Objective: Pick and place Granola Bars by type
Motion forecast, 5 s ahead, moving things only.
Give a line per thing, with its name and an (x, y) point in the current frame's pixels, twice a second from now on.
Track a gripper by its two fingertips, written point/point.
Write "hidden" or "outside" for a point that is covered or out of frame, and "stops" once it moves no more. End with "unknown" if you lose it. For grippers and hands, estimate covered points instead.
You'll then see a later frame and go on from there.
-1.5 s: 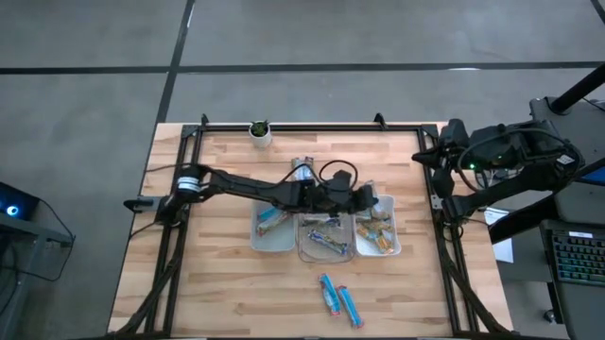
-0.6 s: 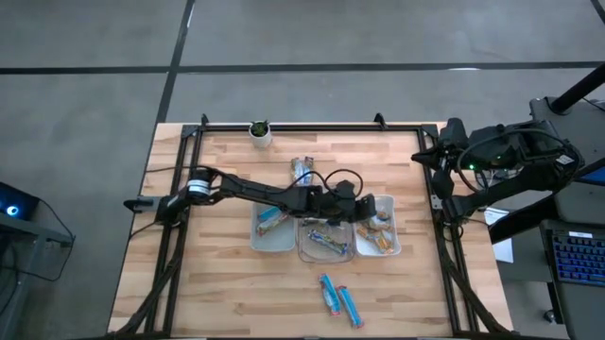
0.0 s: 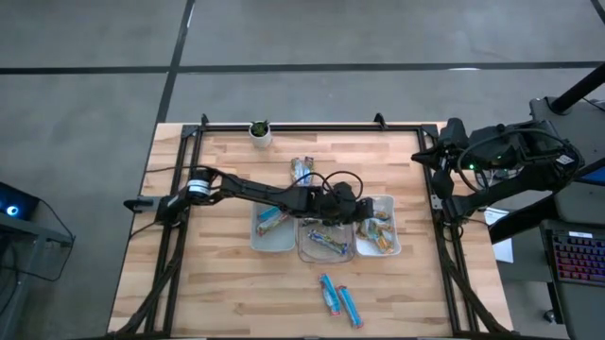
robot's left gripper: (367, 215)/(372, 214) (369, 216)/(373, 215) (380, 219)/(381, 219) (320, 231)/(320, 232) (260, 202)/(260, 202) (252, 198)/(252, 198) (269, 172)/(269, 172) (268, 168)/(268, 168) (265, 179)/(265, 179) stops
robot's right gripper: (412, 158)/(412, 158) (411, 158)/(411, 158) (411, 159)/(411, 159) (387, 193)/(387, 193) (373, 249)/(373, 249) (353, 300)/(353, 300) (358, 275)/(358, 275) (363, 275)/(363, 275) (349, 292)/(349, 292) (346, 310)/(347, 309) (340, 311)/(355, 302)

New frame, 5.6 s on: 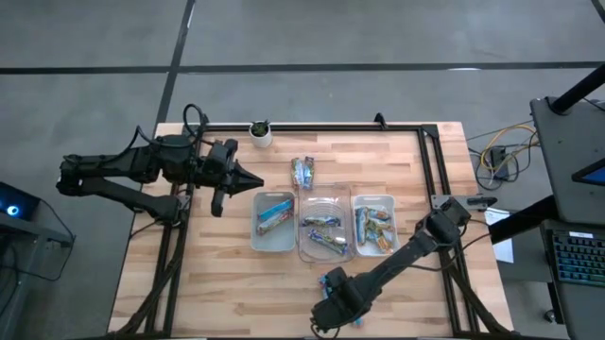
bright blue granola bar: (350, 306) (350, 306) (351, 305) (352, 305) (354, 305) (346, 294) (329, 248) (313, 207) (302, 187) (289, 203) (279, 217)
robot's left gripper: (264, 183)/(264, 183) (264, 183)/(264, 183) (264, 183)/(264, 183) (264, 183)/(264, 183) (264, 183)/(264, 183) (265, 182)/(265, 182) (256, 176)/(256, 176) (241, 165)/(241, 165) (236, 158)/(236, 158) stops
robot's right gripper: (340, 306)/(354, 298) (344, 306)/(357, 297) (344, 306)/(355, 299) (348, 304)/(353, 300) (350, 303)/(352, 302) (341, 291)/(342, 289) (321, 239)/(322, 238) (301, 208)/(302, 206) (290, 189)/(291, 187) (273, 200)/(274, 198) (271, 223)/(271, 221)

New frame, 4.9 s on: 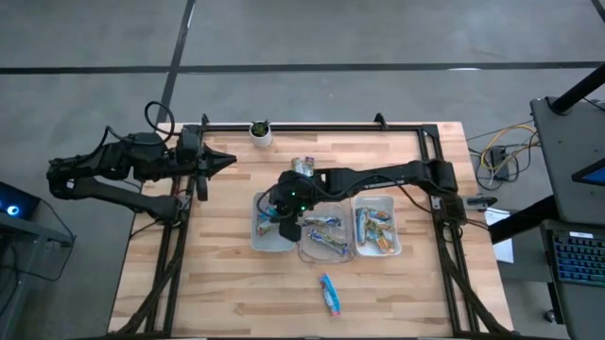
bright blue granola bar: (279, 216) (279, 220) (279, 222) (279, 226) (278, 231) (278, 235) stops
robot's left gripper: (237, 158)/(237, 158) (237, 158)/(237, 158) (237, 158)/(237, 158) (237, 158)/(237, 158) (237, 158)/(237, 158) (237, 158)/(237, 158) (237, 159)/(237, 159) (247, 173)/(247, 173) (259, 169)/(259, 169) (269, 142)/(272, 153) (288, 133)/(293, 144)
robot's right gripper: (271, 221)/(271, 219) (272, 225)/(272, 223) (272, 225)/(272, 223) (272, 228)/(273, 222) (274, 229)/(274, 221) (273, 229)/(274, 222) (276, 243)/(276, 243) (290, 247)/(290, 247) (296, 248)/(296, 248) (317, 226)/(317, 226) (362, 173)/(362, 173)

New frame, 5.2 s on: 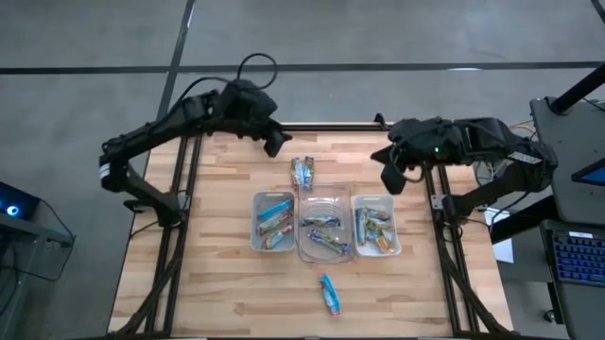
light blue and brown granola bar: (297, 173) (297, 173) (297, 173) (297, 173) (297, 173) (297, 173) (297, 173) (298, 173) (299, 171) (299, 163) (298, 155)
robot's left gripper: (284, 128)/(291, 137) (283, 125)/(292, 129) (285, 138)/(295, 141) (288, 152)/(299, 154) (291, 158)/(302, 160) (288, 162)/(299, 163) (290, 165)/(300, 166) (291, 169)/(301, 170) (296, 171)/(300, 172) (296, 172)/(300, 172) (295, 165)/(297, 166)
robot's right gripper: (371, 158)/(371, 158) (373, 143)/(373, 143) (373, 146)/(373, 146) (374, 155)/(374, 155) (374, 156)/(374, 156) (374, 152)/(374, 152) (374, 150)/(374, 150) stops

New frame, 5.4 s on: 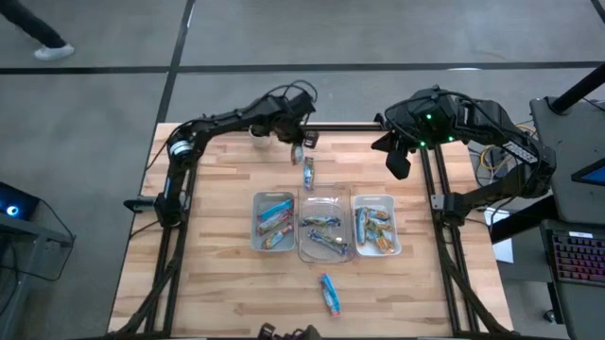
light blue and brown granola bar: (297, 148) (291, 135) (288, 146) (286, 161) (279, 166) (266, 164) (268, 176) (271, 185) (272, 194) (274, 203) (275, 207)
robot's left gripper: (297, 142)/(300, 143) (294, 125)/(297, 126) (291, 138)/(292, 140) (291, 155)/(293, 158) (286, 162)/(287, 165) (269, 160)/(269, 163) (272, 173)/(272, 176) (277, 181)/(277, 184) (277, 197)/(277, 200) (279, 204)/(279, 206) (280, 209)/(280, 211)
robot's right gripper: (372, 147)/(372, 147) (372, 146)/(372, 146) (372, 147)/(372, 147) (372, 147)/(372, 147) (372, 149)/(372, 149) (368, 149)/(368, 149) (358, 152)/(358, 152) stops

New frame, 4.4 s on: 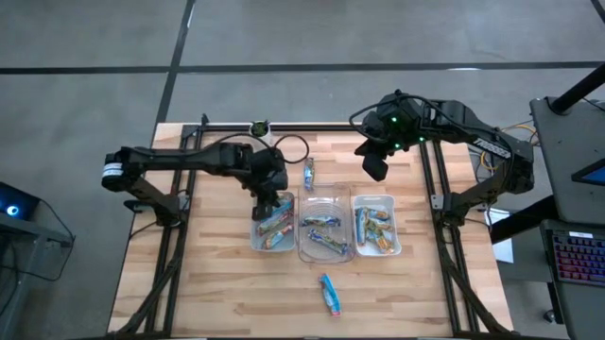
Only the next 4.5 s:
robot's left gripper: (279, 203)/(279, 205) (279, 208)/(278, 210) (281, 211)/(281, 213) (281, 211)/(281, 213) (281, 211)/(281, 213) (281, 208)/(280, 215) (276, 212)/(276, 213) (280, 214)/(280, 216) (284, 208)/(282, 218) (288, 209)/(286, 218)

